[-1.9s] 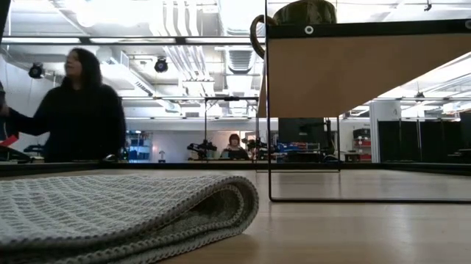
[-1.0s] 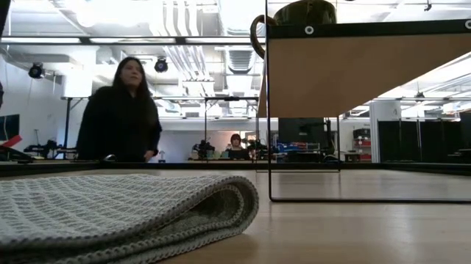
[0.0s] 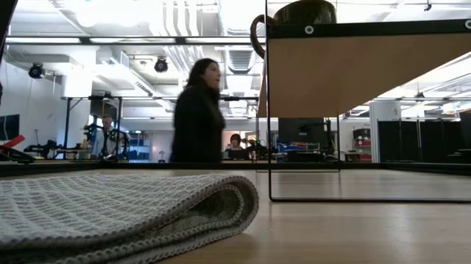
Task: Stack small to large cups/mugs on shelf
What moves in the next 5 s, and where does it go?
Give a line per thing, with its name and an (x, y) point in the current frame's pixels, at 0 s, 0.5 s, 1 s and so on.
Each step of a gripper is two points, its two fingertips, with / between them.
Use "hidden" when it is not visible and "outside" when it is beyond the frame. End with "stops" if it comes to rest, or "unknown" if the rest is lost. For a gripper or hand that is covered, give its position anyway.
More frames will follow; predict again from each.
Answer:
dark cup: hidden hidden hidden (334, 4) (332, 3) (348, 4) (356, 8) (364, 12) stops
robot's left gripper: outside outside outside outside outside outside outside outside outside outside (250, 23)/(250, 23)

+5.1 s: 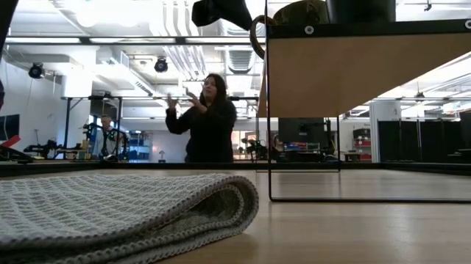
olive green mug: (299, 31) (299, 31) (302, 30) (312, 30) (316, 30) stops
robot's left gripper: (249, 27)/(249, 27) (263, 32)/(263, 32) (270, 28)/(270, 28) (280, 31)/(280, 31) (271, 34)/(271, 34) (260, 57)/(260, 57) (264, 80)/(264, 80) (267, 80)/(267, 80) (269, 78)/(269, 78) (262, 68)/(262, 68) outside

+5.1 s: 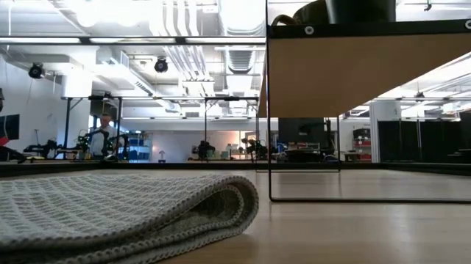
robot's left gripper: outside outside outside outside outside outside outside (154, 4)/(154, 4) (134, 30)/(134, 30) (120, 36)/(120, 36) (117, 55)/(117, 55)
robot's right gripper: outside outside outside outside outside outside outside (412, 11)/(412, 11) (412, 7)/(412, 7) (409, 26)/(409, 26) (406, 54)/(406, 54)

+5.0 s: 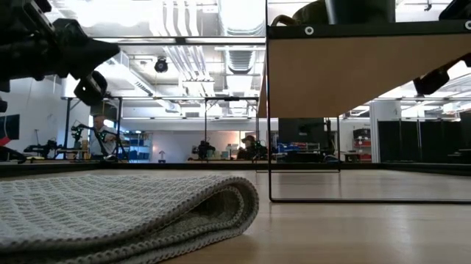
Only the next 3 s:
robot's left gripper: (117, 55)/(117, 55) (115, 72)/(115, 72) stops

